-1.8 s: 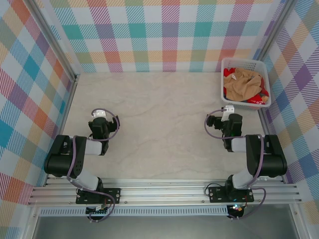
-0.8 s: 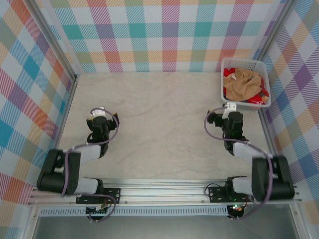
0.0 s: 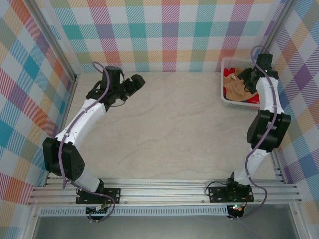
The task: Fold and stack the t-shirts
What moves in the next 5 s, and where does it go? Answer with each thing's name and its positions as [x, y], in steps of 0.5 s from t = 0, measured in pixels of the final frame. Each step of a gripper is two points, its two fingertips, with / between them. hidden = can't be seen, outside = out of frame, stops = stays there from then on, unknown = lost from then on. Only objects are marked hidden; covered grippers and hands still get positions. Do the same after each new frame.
tan printed t-shirt: [242, 85] [242, 85] [242, 85] [239, 81] [213, 65] [170, 93] [169, 127] [170, 127] [170, 127] [165, 107] [169, 95]
robot's left gripper: [132, 91]/[142, 82] [137, 95]/[147, 87] [138, 98]/[148, 90] [140, 98]/[150, 90] [135, 100]/[146, 92] [112, 102]/[125, 93] [137, 126]/[146, 121] [147, 110]/[156, 105] [157, 107]/[159, 106] [162, 75]/[162, 75] [180, 50]/[180, 50]
robot's right gripper: [241, 78]/[249, 87] [238, 82]/[242, 86] [246, 80]/[253, 88] [245, 84]/[245, 84] [218, 31]/[218, 31] [175, 79]/[175, 79] [194, 119]/[201, 122] [188, 108]/[195, 112] [186, 104]/[192, 108] [191, 94]/[197, 98] [206, 82]/[211, 86]

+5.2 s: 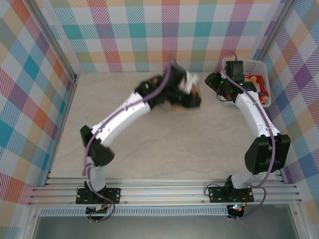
tan printed t-shirt: [177, 97] [183, 139] [180, 144] [176, 127] [162, 75] [159, 85] [158, 107] [158, 107] [158, 107] [158, 107] [161, 111]
robot's left gripper: [199, 102]/[199, 102] [146, 145]/[146, 145] [137, 139]/[137, 139] [126, 130]/[126, 129] [105, 61]/[105, 61] [118, 120]/[119, 118] [116, 130]/[122, 125] [120, 141]/[128, 133] [121, 140]/[127, 134] [117, 136]/[125, 128] [115, 137]/[121, 131]
robot's right gripper: [207, 81]/[213, 85] [165, 101]/[174, 103] [150, 116]/[161, 117] [159, 98]/[159, 98] [194, 25]/[194, 26] [198, 101]/[201, 104] [202, 110]/[207, 115] [203, 116]/[210, 122] [198, 113]/[204, 117] [203, 118]/[203, 118] [212, 123]/[212, 123]

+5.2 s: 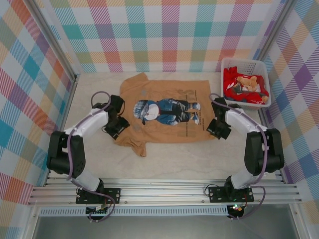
tan printed t-shirt: [162, 113] [162, 114] [162, 114] [161, 115] [160, 116] [159, 117] [151, 113] [153, 116] [162, 122] [164, 125] [166, 131]
robot's left gripper: [119, 136]/[126, 130] [133, 147]/[138, 142] [138, 144]/[138, 144] [126, 156]/[126, 156] [117, 166]/[125, 160] [122, 130]/[127, 125] [109, 125]/[114, 119] [115, 127]/[121, 122] [127, 93]/[131, 89] [134, 91]/[136, 89] [128, 106]/[130, 104]
robot's right gripper: [215, 136]/[215, 136] [215, 137]/[215, 137] [215, 137]/[215, 137] [216, 139]/[216, 139] [216, 140]/[219, 142] [203, 130]/[206, 132] [186, 120]/[190, 122] [193, 131]/[198, 134] [196, 123]/[202, 126] [180, 115]/[184, 118] [184, 126]/[188, 127]

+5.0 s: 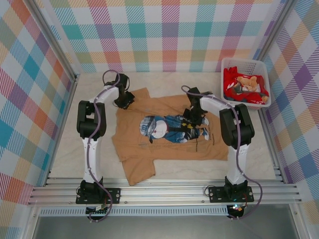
tan printed t-shirt: [166, 131] [168, 133] [168, 133] [166, 131] [165, 130] [162, 125] [159, 121] [156, 117] stops
robot's left gripper: [128, 106]/[131, 104] [141, 84]/[143, 82] [146, 94]/[148, 92] [127, 86]/[128, 84] [129, 84]/[132, 78] [132, 102]/[135, 97] [131, 94]/[134, 90] [126, 81]/[128, 74] [115, 94]/[122, 87] [121, 174]/[127, 169] [124, 174]/[128, 170]
robot's right gripper: [184, 125]/[188, 127] [186, 128]/[190, 129] [186, 128]/[190, 129] [184, 127]/[188, 129] [179, 123]/[184, 125] [189, 109]/[194, 112] [189, 106]/[193, 109] [180, 95]/[185, 99] [197, 90]/[201, 94] [202, 133]/[207, 137] [194, 137]/[198, 142]

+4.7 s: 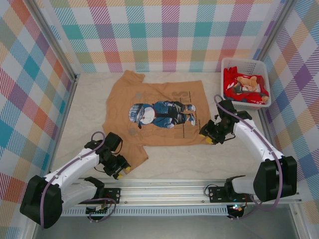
robot's left gripper: [123, 175]/[128, 170] [125, 173]/[128, 170] [126, 165]/[126, 165] [124, 167]/[124, 167] [124, 167]/[124, 167] [122, 166]/[122, 166] [122, 173]/[122, 173] [131, 134]/[131, 133] [124, 110]/[124, 109] [121, 105]/[121, 105] [119, 106]/[119, 106]
robot's right gripper: [201, 136]/[206, 140] [193, 137]/[197, 142] [208, 142]/[213, 146] [210, 140]/[214, 143] [210, 141]/[213, 144] [210, 142]/[210, 142] [213, 154]/[213, 154] [210, 143]/[210, 143] [211, 130]/[211, 130] [210, 125]/[210, 125] [210, 123]/[210, 123]

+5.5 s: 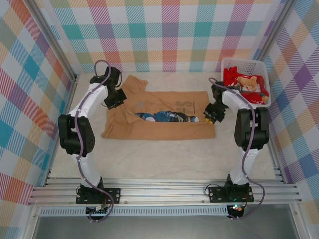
tan printed t-shirt: [158, 114] [158, 114] [158, 114] [157, 119] [158, 123] stops
robot's left gripper: [119, 104]/[119, 104] [112, 120]/[119, 115] [107, 132]/[110, 130] [103, 141]/[105, 140] [113, 132]/[121, 127] [126, 135]/[131, 132] [134, 126]/[134, 126] [145, 120]/[145, 120] [144, 121]/[152, 119] [140, 123]/[144, 121] [145, 124]/[147, 123]
robot's right gripper: [209, 121]/[210, 122] [206, 122]/[211, 125] [204, 135]/[207, 137] [207, 143]/[209, 144] [199, 132]/[206, 136] [186, 122]/[192, 126] [187, 121]/[192, 125] [187, 122]/[192, 126] [188, 125]/[193, 129] [187, 128]/[192, 131] [187, 128]/[192, 131]

